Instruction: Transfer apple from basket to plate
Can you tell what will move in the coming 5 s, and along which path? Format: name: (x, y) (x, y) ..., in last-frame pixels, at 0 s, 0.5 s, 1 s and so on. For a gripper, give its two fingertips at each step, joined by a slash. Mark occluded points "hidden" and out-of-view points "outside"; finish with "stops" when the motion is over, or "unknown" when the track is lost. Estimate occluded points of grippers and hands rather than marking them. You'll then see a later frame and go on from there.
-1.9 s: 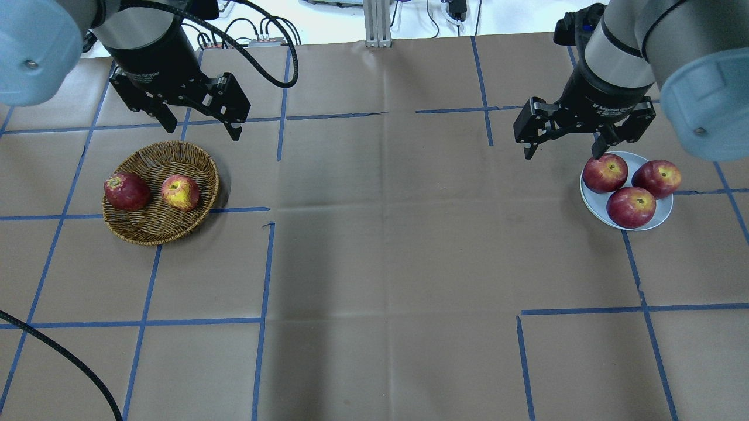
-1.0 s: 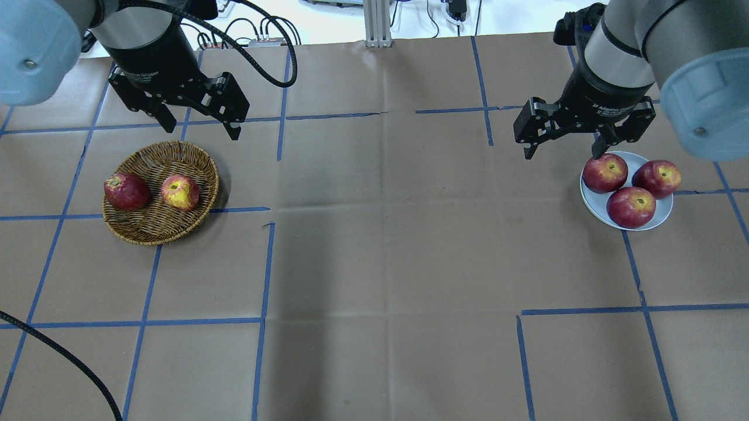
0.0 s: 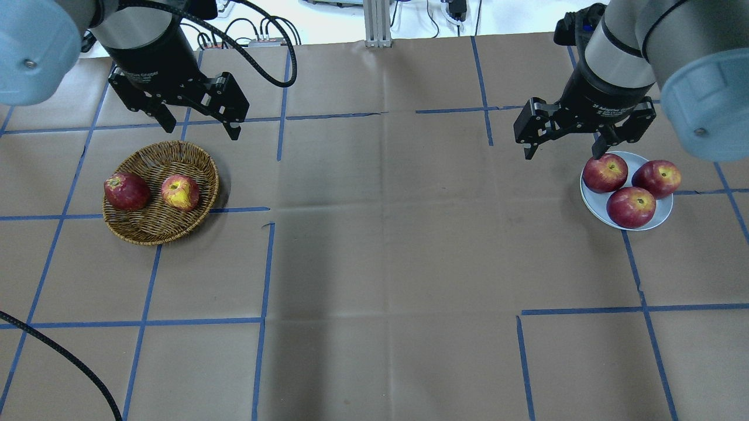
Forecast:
red-yellow apple: (180, 192) (180, 192) (180, 192) (180, 192) (180, 192) (180, 192) (180, 192) (180, 192) (179, 192) (202, 178) (276, 157)
robot's left gripper: (175, 128)/(234, 135) (175, 128)/(234, 135) (174, 129)/(233, 135) (177, 137)/(234, 143) (142, 154)/(190, 165) (136, 176)/(176, 186) (150, 194)/(186, 202) (157, 197)/(189, 204) (165, 194)/(186, 198) (188, 179)/(209, 181) (263, 161)/(286, 161)

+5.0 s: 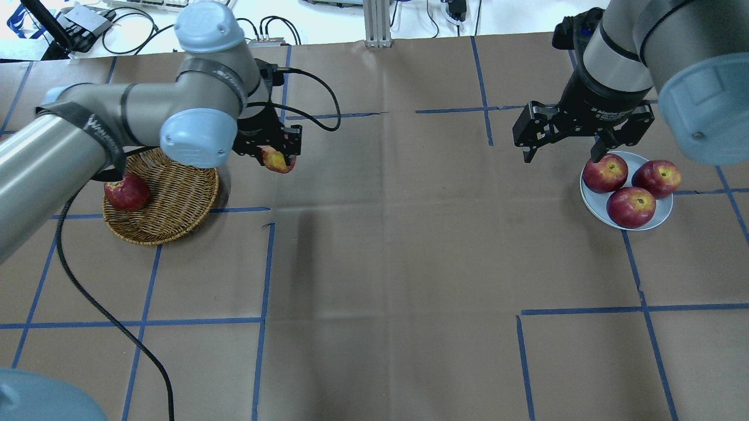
red-yellow apple: (277, 157) (333, 168) (376, 180) (383, 187) (385, 189) (385, 189) (385, 189) (385, 189) (385, 189) (417, 181) (467, 169)
robot's left gripper: (264, 161)/(287, 161) (341, 171)/(363, 171) (365, 185)/(386, 185) (369, 193)/(391, 193) (360, 186)/(400, 187) (317, 156)/(364, 156) (210, 138)/(264, 139) (174, 128)/(231, 131) (169, 127)/(226, 131) stops
robot's right gripper: (529, 156)/(591, 157) (529, 157)/(591, 157) (529, 157)/(591, 157) (528, 156)/(590, 157) (528, 152)/(590, 153) (523, 143)/(584, 144) (480, 135)/(537, 137) (399, 146)/(448, 149) (365, 169)/(407, 172) (365, 183)/(404, 186) (379, 180)/(401, 181)

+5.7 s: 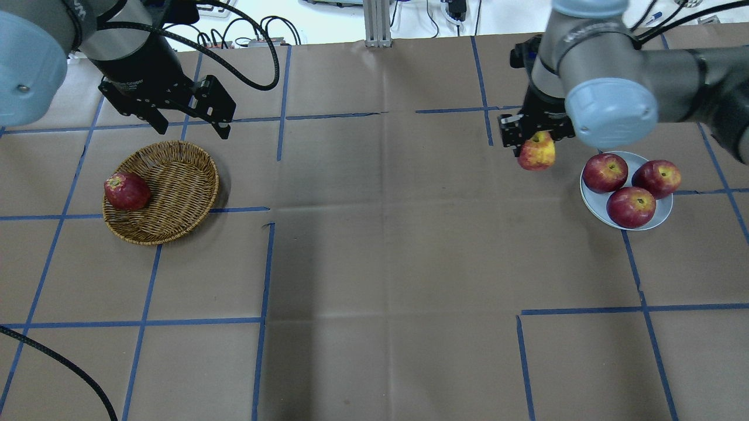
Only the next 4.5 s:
red-yellow apple: (536, 151) (574, 155) (612, 159) (650, 163) stops
robot's right gripper: (515, 150)/(542, 147) (615, 159)/(641, 153) (635, 164)/(660, 158) (633, 165)/(656, 159) (628, 166)/(668, 156) (635, 140)/(683, 129) (591, 139)/(650, 135) (537, 151)/(600, 148) (531, 150)/(594, 148) (530, 150)/(593, 148)

